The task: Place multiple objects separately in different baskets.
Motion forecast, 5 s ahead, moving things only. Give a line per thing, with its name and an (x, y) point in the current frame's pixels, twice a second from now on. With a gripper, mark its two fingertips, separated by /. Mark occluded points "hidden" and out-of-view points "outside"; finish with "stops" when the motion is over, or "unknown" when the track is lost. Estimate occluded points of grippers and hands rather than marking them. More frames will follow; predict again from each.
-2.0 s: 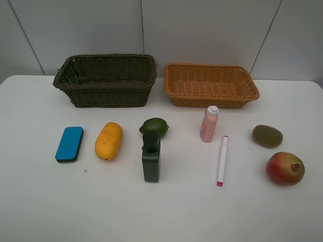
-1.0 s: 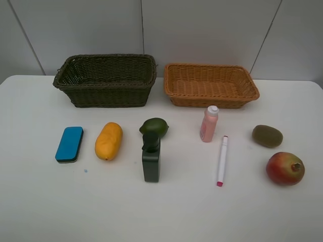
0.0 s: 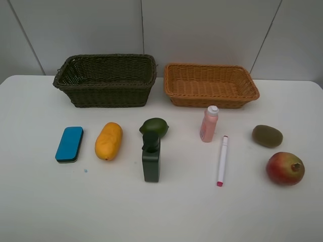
brown kiwi: (267, 136) (267, 136) (267, 136) (267, 136) (267, 136) (267, 136) (267, 136) (267, 137) (267, 137) (267, 133) (267, 127)
black robot gripper: outside outside (306, 106)/(302, 97) (299, 128)/(293, 121) (276, 139)/(274, 128) (264, 143)/(265, 126) (259, 148)/(262, 130) (259, 148)/(262, 130) (260, 148)/(262, 131) (260, 144)/(263, 127) (260, 138)/(263, 122)

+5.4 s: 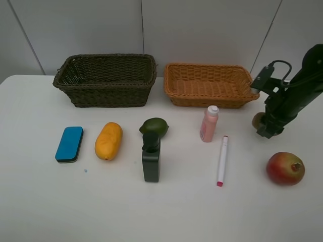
brown kiwi: (267, 123) (272, 94) (263, 53) (237, 63) (225, 69) (223, 72) (220, 75) (218, 78) stops
black robot gripper: (260, 135)/(263, 118) (262, 106)/(268, 90) (253, 67)/(259, 50) (228, 71)/(234, 58) (216, 76)/(222, 64) (214, 80)/(220, 67) (215, 81)/(217, 68) (216, 82)/(214, 69) (223, 79)/(221, 65) (236, 73)/(236, 57) (249, 72)/(252, 54)

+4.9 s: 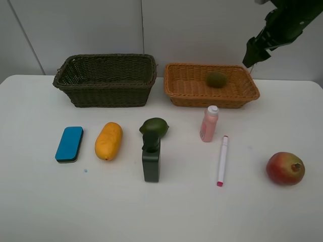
red pomegranate: (285, 168) (285, 168) (285, 168) (285, 168) (285, 168) (285, 168) (285, 168) (285, 169) (284, 169) (284, 167) (283, 158)
black robot gripper: (246, 67)/(249, 50) (265, 99)/(267, 76) (284, 131)/(286, 101) (299, 160)/(299, 124) (293, 175)/(293, 139) (288, 175)/(290, 140) (285, 181)/(288, 147) (281, 184)/(286, 153) (279, 184)/(285, 155) (278, 183)/(284, 154) (277, 173)/(283, 144)

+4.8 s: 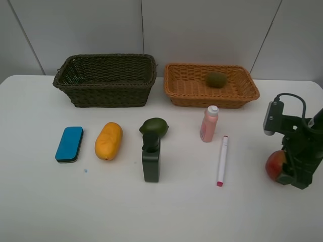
red pomegranate: (284, 166) (281, 146) (278, 103) (272, 68) (257, 71) (243, 71) (235, 73) (234, 76) (235, 80) (236, 84) (236, 84)
black robot gripper: (278, 182)/(284, 153) (275, 161)/(281, 132) (270, 117)/(278, 90) (263, 83)/(273, 56) (249, 85)/(258, 60) (234, 81)/(243, 62) (225, 80)/(234, 64) (222, 78)/(230, 66) (220, 74)/(229, 67) (219, 70)/(227, 68) (220, 48)/(245, 45)

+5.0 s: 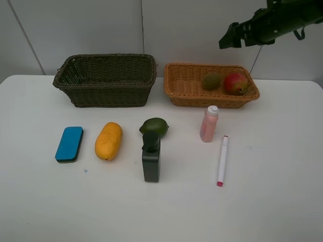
pink bottle with white cap: (209, 124) (209, 124) (209, 124) (209, 124) (209, 124) (209, 124) (208, 125) (208, 126) (209, 121) (193, 86) (166, 66)
black robot gripper: (220, 48)/(245, 45) (234, 44)/(263, 39) (221, 63)/(253, 55) (203, 83)/(237, 76) (196, 115)/(227, 107) (193, 129)/(222, 123) (200, 130)/(216, 126) (201, 130)/(215, 126) (202, 125)/(216, 120) (187, 88)/(203, 82) (158, 67)/(174, 62)

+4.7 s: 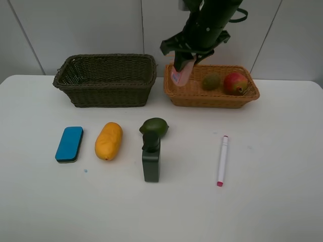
pink bottle with white cap: (184, 69) (156, 64) (128, 59) (123, 66) (126, 73) (130, 80) stops
black robot gripper: (178, 71)/(194, 64) (148, 65)/(163, 62) (118, 60)/(132, 59) (111, 67)/(126, 68) (112, 71)/(126, 72) (112, 72)/(124, 76) (112, 68)/(123, 72) (122, 48)/(133, 45) (152, 46)/(179, 37) (182, 77)/(213, 65) (198, 122)/(230, 114)

